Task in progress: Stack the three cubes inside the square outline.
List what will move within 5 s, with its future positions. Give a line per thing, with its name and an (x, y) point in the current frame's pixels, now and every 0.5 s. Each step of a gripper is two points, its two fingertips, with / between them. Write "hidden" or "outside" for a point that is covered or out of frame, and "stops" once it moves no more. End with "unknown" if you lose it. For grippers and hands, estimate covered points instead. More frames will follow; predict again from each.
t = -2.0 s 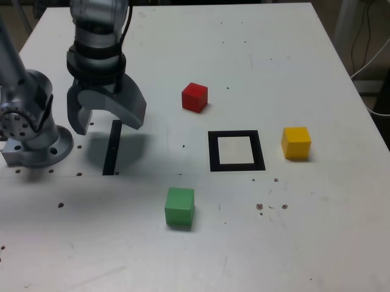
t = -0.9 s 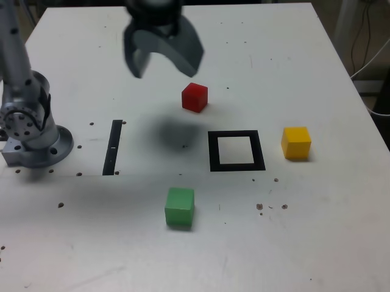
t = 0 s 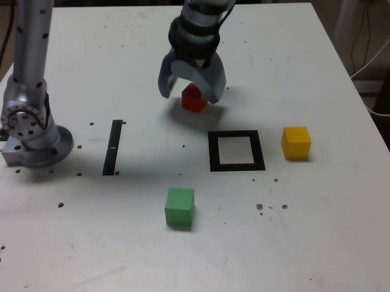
red cube: (195, 97) (194, 98) (190, 98) (187, 92) (194, 95) (212, 118) (226, 134) (232, 140) (235, 144) stops
gripper: (213, 108)/(173, 90) (207, 110)/(179, 97) (200, 110)/(179, 100) (194, 103)/(179, 97) (197, 103)/(183, 97) (221, 130)/(205, 126) (233, 143)/(218, 138) (237, 151)/(220, 145) (250, 155)/(224, 147) (270, 157)/(221, 142) (270, 139)/(217, 126)

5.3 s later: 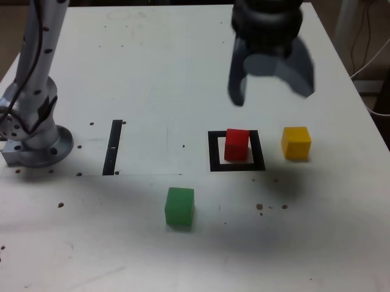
yellow cube: (296, 143) (296, 143) (296, 143) (296, 143) (297, 144) (291, 133) (246, 111) (233, 114) (235, 123) (236, 124) (237, 126)
gripper: (306, 103)/(245, 94) (336, 121)/(276, 113) (326, 139)/(275, 130) (315, 150)/(280, 143) (304, 149)/(287, 147) (295, 141)/(283, 139) (250, 118)/(237, 115) (238, 119)/(224, 116) (241, 129)/(228, 127) (244, 131)/(230, 128) (252, 134)/(232, 131)

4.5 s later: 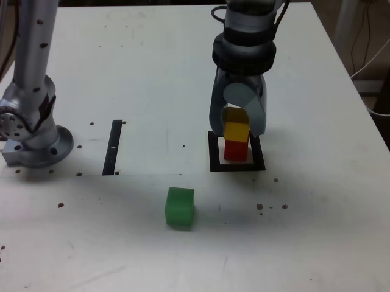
gripper: (244, 131)/(230, 128) (252, 134)/(232, 131) (260, 137)/(228, 131) (280, 137)/(224, 127) (253, 112)/(195, 105) (208, 145)/(144, 134) (204, 187)/(140, 179) (199, 218)/(139, 201) (216, 220)/(157, 205) (199, 212)/(164, 205) (191, 202)/(167, 199)

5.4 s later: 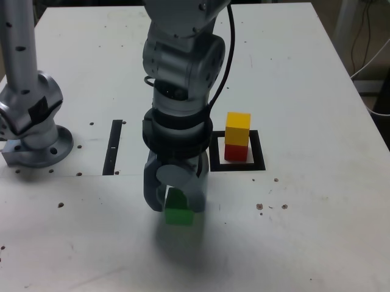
green cube: (180, 206) (177, 209) (179, 159) (207, 108) (236, 96) (238, 105) (236, 108) (236, 110) stops
gripper: (194, 204)/(169, 201) (184, 204)/(169, 202) (183, 151)/(168, 149) (221, 92)/(205, 92) (245, 97)/(231, 96) (246, 101)/(233, 99) (245, 105)/(229, 102) (251, 108)/(231, 105) (284, 110)/(227, 100) (282, 99)/(222, 91) (219, 91)/(159, 81)

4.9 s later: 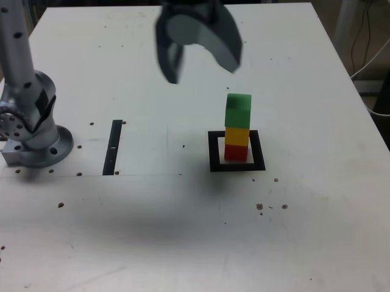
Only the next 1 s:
gripper: (242, 80)/(180, 74) (174, 124)/(119, 109) (156, 143)/(104, 131)

